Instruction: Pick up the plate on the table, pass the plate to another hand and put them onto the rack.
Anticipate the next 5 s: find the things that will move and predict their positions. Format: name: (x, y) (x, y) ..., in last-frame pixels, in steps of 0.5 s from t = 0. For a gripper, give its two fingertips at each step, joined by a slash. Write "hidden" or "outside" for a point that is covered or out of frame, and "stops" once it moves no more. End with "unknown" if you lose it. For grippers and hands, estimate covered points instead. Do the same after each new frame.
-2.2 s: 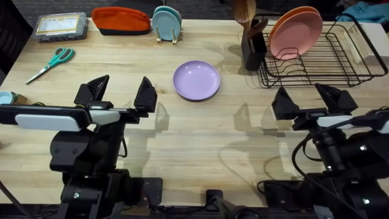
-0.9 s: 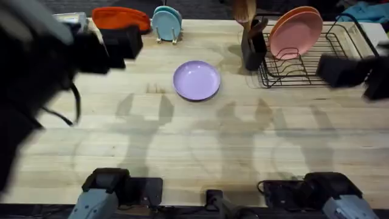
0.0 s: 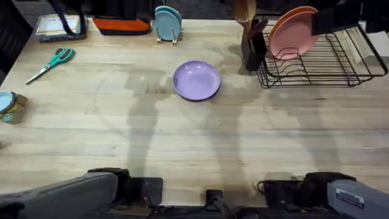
purple plate: (196, 80) (196, 80) (196, 80) (196, 80) (196, 80) (196, 80) (194, 80) (195, 80) (195, 67) (194, 51) (193, 51)
left gripper: (109, 12)/(151, 22) (130, 47)/(163, 47) (145, 57)/(175, 60) (160, 68)/(186, 72) (161, 73)/(185, 78) (163, 76)/(185, 80) (169, 77)/(179, 79) (173, 76)/(177, 77) (174, 59)/(177, 61) (172, 40)/(175, 42) (171, 38)/(174, 39)
right gripper: (312, 23)/(349, 21) (312, 23)/(349, 21) (312, 23)/(349, 21) (312, 23)/(349, 21) (312, 23)/(349, 21) (312, 23)/(349, 21) (312, 23)/(349, 21) (313, 22)/(350, 20) (313, 20)/(350, 17) (313, 17)/(350, 14) (304, 14)/(341, 11)

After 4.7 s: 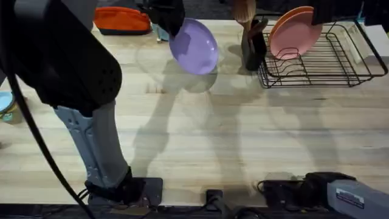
purple plate: (194, 46) (193, 54) (193, 48) (193, 42) (194, 37) (195, 35) (195, 34) (195, 35) (193, 38) (202, 55) (212, 60)
left gripper: (171, 35)/(174, 37) (170, 40)/(173, 41) (170, 33)/(173, 35) (169, 26)/(172, 28) (168, 20)/(171, 22) (168, 16)/(171, 18) (168, 14)/(171, 15) (167, 13)/(172, 15) (163, 11)/(173, 15) (153, 8)/(181, 13) (139, 12)/(176, 25)
right gripper: (312, 15)/(350, 12) (298, 13)/(334, 11) (273, 23)/(302, 26) (249, 33)/(269, 41) (226, 41)/(240, 53) (211, 38)/(227, 53) (203, 39)/(217, 53) (207, 43)/(216, 52) (215, 47)/(218, 51) (222, 50)/(224, 53) (229, 50)/(231, 52)

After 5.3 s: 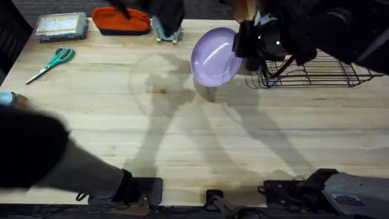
purple plate: (217, 57) (221, 54) (239, 46) (312, 18) (370, 4) (361, 14) (338, 23) (336, 22) (324, 22) (313, 30) (306, 37)
left gripper: (129, 18)/(168, 37) (134, 48)/(161, 57) (148, 68)/(164, 70) (192, 56)/(208, 58) (222, 62)/(239, 64) (222, 61)/(239, 63) (222, 61)/(239, 63) (222, 61)/(239, 63) (222, 61)/(239, 63) (222, 61)/(239, 63) (215, 57)/(232, 59)
right gripper: (233, 48)/(235, 51) (238, 43)/(240, 46) (260, 33)/(262, 36) (332, 6)/(334, 10) outside outside (349, 4)/(352, 8) (355, 5)/(358, 9) (346, 10)/(348, 13) (333, 16)/(335, 19) (321, 25)/(327, 26)

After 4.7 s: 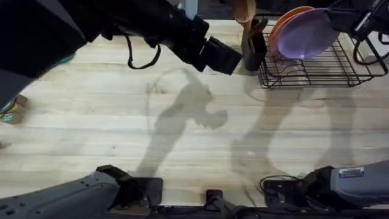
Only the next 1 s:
purple plate: (309, 33) (305, 40) (301, 46)
left gripper: (222, 61)/(239, 63) (210, 54)/(226, 56) (197, 48)/(213, 49)
right gripper: (328, 18)/(329, 21) (316, 29)/(326, 29) (304, 39)/(322, 36)

